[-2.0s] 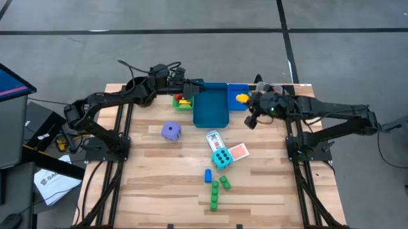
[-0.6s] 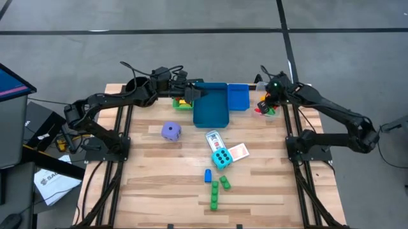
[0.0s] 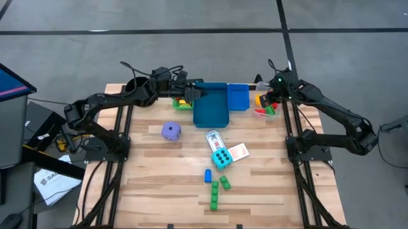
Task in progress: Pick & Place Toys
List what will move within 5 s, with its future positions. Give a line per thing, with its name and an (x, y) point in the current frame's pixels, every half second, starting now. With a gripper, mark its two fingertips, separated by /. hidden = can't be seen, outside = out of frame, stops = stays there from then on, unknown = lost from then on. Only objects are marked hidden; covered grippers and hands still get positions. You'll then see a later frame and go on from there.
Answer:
robot's left gripper: (206, 90)/(208, 93) (207, 91)/(209, 95) (210, 103)/(210, 112) (209, 126)/(207, 138) (204, 156)/(198, 168) (197, 164)/(190, 175) (203, 170)/(195, 180) (205, 166)/(198, 176) (207, 134)/(204, 144) (203, 112)/(203, 123) (201, 116)/(201, 126)
robot's right gripper: (265, 97)/(267, 96) (252, 100)/(254, 98) (243, 118)/(245, 116) (235, 139)/(236, 137) (230, 152)/(230, 149) (225, 145)/(226, 143) (226, 145)/(227, 143) (226, 153)/(227, 151) (237, 180)/(238, 178) (222, 193)/(223, 191) (218, 189)/(223, 183)

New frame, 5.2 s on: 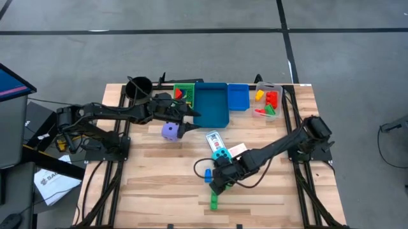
short green toy brick: (225, 183) (225, 183) (225, 183) (225, 184) (225, 185) (223, 185) (231, 162) (253, 128) (272, 104) (272, 97) (265, 98)
robot's left gripper: (201, 116)/(201, 127) (200, 118)/(200, 128) (200, 118)/(200, 128) (200, 118)/(200, 128) (198, 119)/(199, 130) (198, 119)/(199, 129) (198, 119)/(199, 129) (198, 117)/(200, 126) (195, 113)/(201, 119) (197, 120)/(202, 124) (198, 130)/(203, 136)
robot's right gripper: (216, 187)/(226, 179) (221, 181)/(231, 173) (224, 180)/(235, 173) (219, 187)/(228, 180) (222, 190)/(232, 183) (222, 190)/(226, 187) (225, 174)/(229, 171) (254, 132)/(259, 129) (276, 103)/(282, 102) (267, 102)/(272, 100) (263, 99)/(270, 97)

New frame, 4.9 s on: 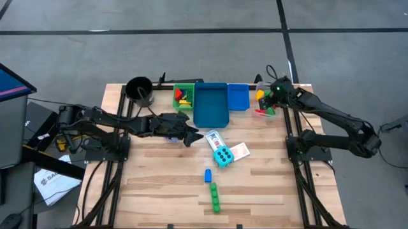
short green toy brick: (267, 97) (258, 103) stops
robot's left gripper: (198, 130)/(203, 135) (198, 128)/(203, 134) (198, 134)/(202, 142) (196, 148)/(196, 161) (196, 164)/(188, 175) (186, 138)/(182, 150) (180, 116)/(181, 128) stops
robot's right gripper: (264, 99)/(270, 97) (254, 108)/(261, 104) (244, 124)/(249, 118) (224, 143)/(228, 138) (201, 146)/(208, 141) (204, 164)/(214, 161) (203, 184)/(213, 181) (200, 178)/(210, 175) (199, 174)/(209, 171) (199, 174)/(209, 172) (199, 180)/(214, 178)

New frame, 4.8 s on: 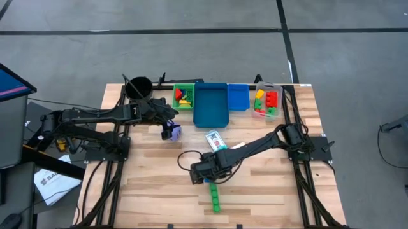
blue toy brick: (208, 176) (208, 176) (208, 176) (208, 176) (208, 176) (208, 176) (208, 177) hidden hidden hidden (270, 109)
robot's left gripper: (178, 114)/(180, 125) (177, 114)/(180, 125) (177, 114)/(180, 125) (177, 114)/(179, 126) (177, 114)/(179, 126) (177, 114)/(179, 126) (177, 114)/(179, 126) (177, 114)/(180, 125) (180, 113)/(185, 122) (184, 110)/(190, 117) (185, 106)/(191, 110)
robot's right gripper: (200, 180)/(213, 177) (200, 178)/(215, 176) (201, 176)/(214, 174) (201, 181)/(214, 178) (202, 181)/(215, 178) (204, 180)/(213, 178) (204, 179)/(210, 178) (200, 175)/(205, 173) (225, 144)/(230, 141) (250, 115)/(255, 111) (270, 112)/(275, 110)

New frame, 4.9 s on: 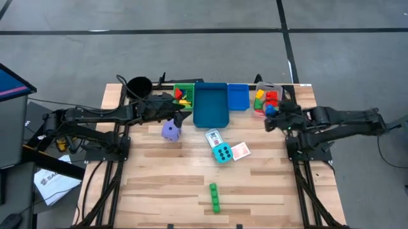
blue toy brick: (270, 111) (271, 101) (265, 100) (263, 97) stops
robot's left gripper: (185, 106)/(192, 112) (185, 107)/(191, 109) (188, 115)/(194, 118) (187, 113)/(193, 117) (189, 121)/(194, 126) (190, 133)/(194, 138) stops
robot's right gripper: (267, 113)/(272, 111) (268, 105)/(273, 103) (262, 103)/(267, 101) (259, 103)/(267, 102) (250, 116)/(255, 112) (236, 142)/(238, 134) (220, 167)/(223, 159) (206, 189)/(214, 183) (209, 202)/(220, 197) (207, 193)/(218, 190) (208, 191)/(220, 188)

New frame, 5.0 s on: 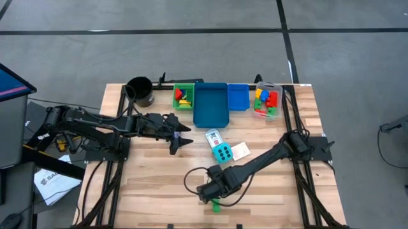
long green toy brick: (215, 198) (215, 198) (212, 201) (210, 202) (209, 203) (217, 192) (234, 166) (259, 133) (278, 112) (284, 107) (285, 106)
robot's left gripper: (191, 130)/(193, 141) (191, 130)/(193, 141) (190, 131)/(192, 142) (190, 131)/(192, 142) (190, 131)/(192, 142) (189, 132)/(192, 142) (189, 132)/(192, 142) (189, 132)/(191, 142) (185, 121)/(192, 129) (185, 121)/(192, 125) (182, 116)/(190, 120)
robot's right gripper: (208, 191)/(220, 188) (209, 191)/(220, 187) (205, 199)/(216, 196) (206, 200)/(212, 198) (207, 200)/(211, 198) (212, 193)/(216, 190) (227, 163)/(232, 160) (256, 128)/(261, 125) (277, 113)/(281, 110) (289, 104)/(292, 102) (286, 105)/(288, 103)

